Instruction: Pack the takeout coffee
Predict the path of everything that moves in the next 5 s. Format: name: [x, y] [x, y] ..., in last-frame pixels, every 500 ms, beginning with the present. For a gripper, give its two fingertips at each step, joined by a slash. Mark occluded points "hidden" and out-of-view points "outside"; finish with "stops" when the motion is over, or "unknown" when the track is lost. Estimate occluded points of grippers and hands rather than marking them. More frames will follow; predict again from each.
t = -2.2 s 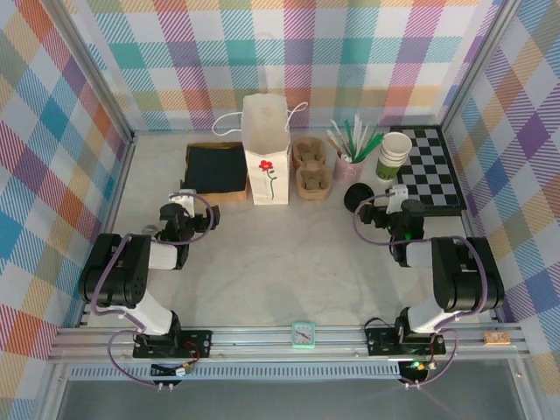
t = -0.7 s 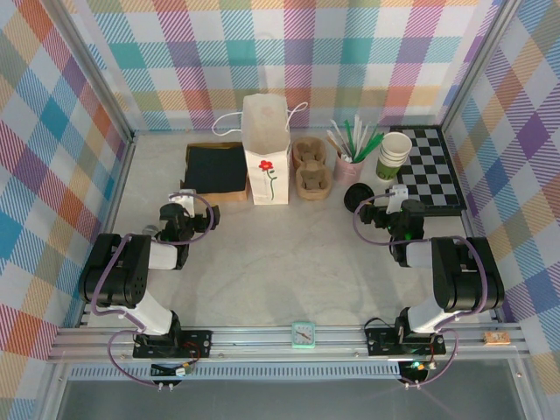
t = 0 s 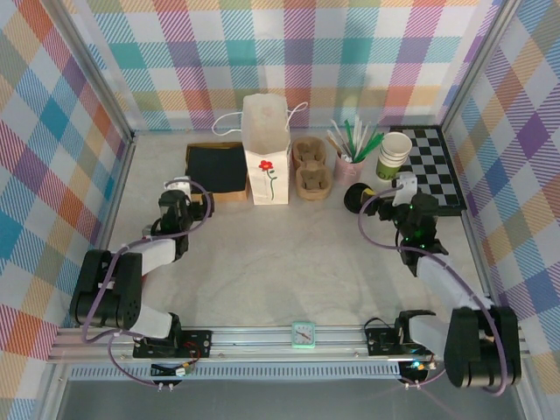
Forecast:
robot's left gripper: [176, 197]/[206, 194] [169, 190]/[198, 178] [178, 199]/[206, 187] [214, 213]/[243, 210] [221, 230]/[248, 228] [219, 232]/[246, 230] [213, 231]/[239, 228] [212, 231]/[239, 228] stops
robot's right gripper: [369, 190]/[399, 186] [388, 193]/[417, 208] [385, 174]/[415, 188] [381, 162]/[411, 176] [400, 152]/[424, 167] [409, 145]/[425, 156] [406, 148]/[419, 157] [406, 149]/[416, 155] [405, 149]/[412, 153] stops

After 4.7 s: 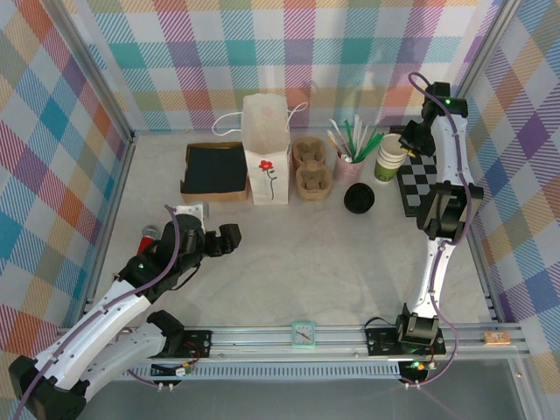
green paper cup: [392, 151] [395, 146] [396, 140] [402, 127] [407, 123] [404, 130] [388, 156] [375, 178] [353, 204] [340, 214] [328, 225]
robot's right gripper: [406, 151]/[408, 152] [409, 146]/[410, 147] [411, 142]/[411, 142] [420, 128]/[420, 128] [425, 124]/[426, 125] [423, 132]/[424, 133] [407, 155]/[408, 156] [393, 175]/[394, 175] [370, 199]/[372, 199] [356, 210]/[357, 210] [341, 217]/[342, 218]

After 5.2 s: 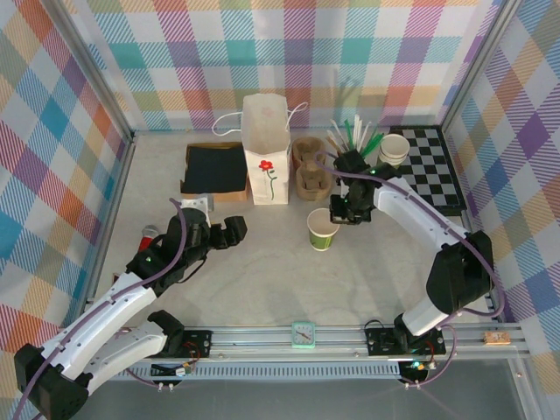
robot's right gripper: [337, 221]/[338, 221] [334, 223]/[335, 223] [334, 229]/[335, 229] [333, 228]/[338, 229] [333, 226]/[344, 227] [338, 205]/[354, 203] [346, 200]/[362, 199] [342, 195]/[357, 194] stops

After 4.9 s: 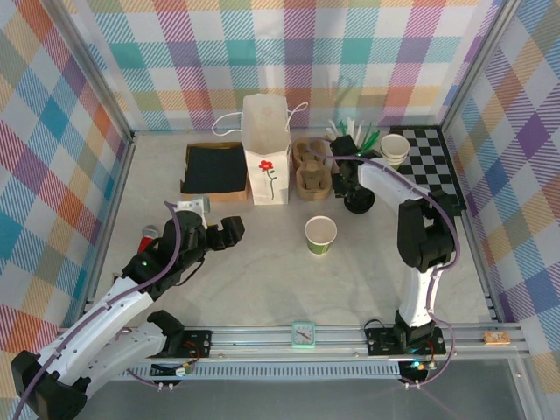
black cup lid: [359, 198] [359, 198] [359, 198] [359, 198] [359, 198] [359, 198] [359, 198] [359, 198] [359, 198] [359, 194] [344, 182]
robot's right gripper: [343, 192]/[354, 192] [345, 182]/[361, 181] [358, 216]/[372, 216] [348, 210]/[360, 208] [344, 202]/[354, 200] [345, 200]/[353, 199] [344, 198]/[352, 196] [344, 199]/[351, 198] [347, 200]/[350, 199] [347, 197]/[350, 197] [345, 180]/[349, 180]

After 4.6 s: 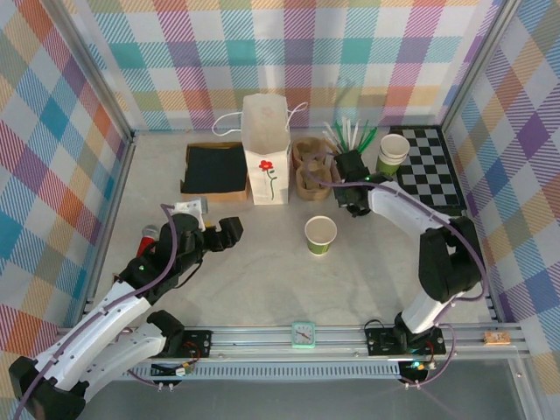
black cup lid: [359, 193] [340, 179] [322, 166] [308, 145] [308, 128] [301, 124] [287, 131] [283, 130] [280, 129] stops
robot's left gripper: [211, 224]/[237, 220] [217, 218]/[242, 214] [231, 206]/[252, 202] [250, 173]/[262, 172] [264, 123]/[254, 121] [268, 127]/[251, 129] [269, 130]/[256, 132] [268, 132]/[254, 135] [267, 132]/[255, 135] [265, 132]/[255, 134] [263, 132]/[254, 134]
robot's right gripper: [348, 193]/[351, 193] [342, 176]/[346, 176] [316, 168]/[318, 168] [306, 148]/[306, 147] [321, 129]/[318, 128] [310, 131]/[306, 130] [301, 138]/[297, 137] [299, 137]/[294, 136] [293, 134]/[289, 133] stops

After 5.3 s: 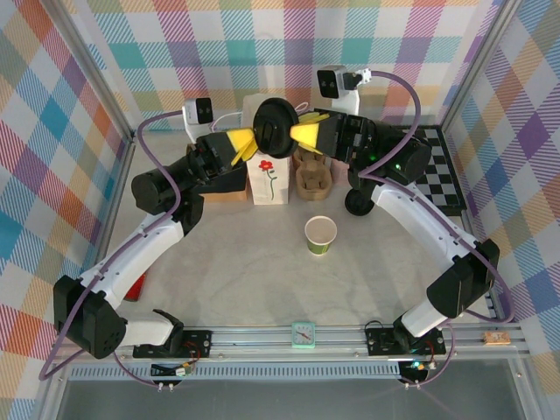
black cup lid: [276, 128] [276, 130] [276, 133] [282, 136] [291, 141] [307, 178] [317, 209] [318, 220] [318, 223] stops
robot's left gripper: [260, 131]/[253, 133] [257, 131]/[251, 133] [255, 133]/[251, 134] [255, 133]/[253, 133] [268, 139]/[267, 139] [293, 173]/[293, 173] [301, 210]/[301, 210] [303, 215]/[303, 215] [303, 219]/[303, 219] [302, 222]/[302, 222] [302, 224]/[302, 224]
robot's right gripper: [294, 132]/[290, 131] [294, 134]/[290, 132] [295, 140]/[291, 138] [296, 146]/[291, 141] [314, 154]/[317, 144] [338, 162]/[359, 160] [350, 172]/[374, 177] [350, 178]/[373, 183] stops

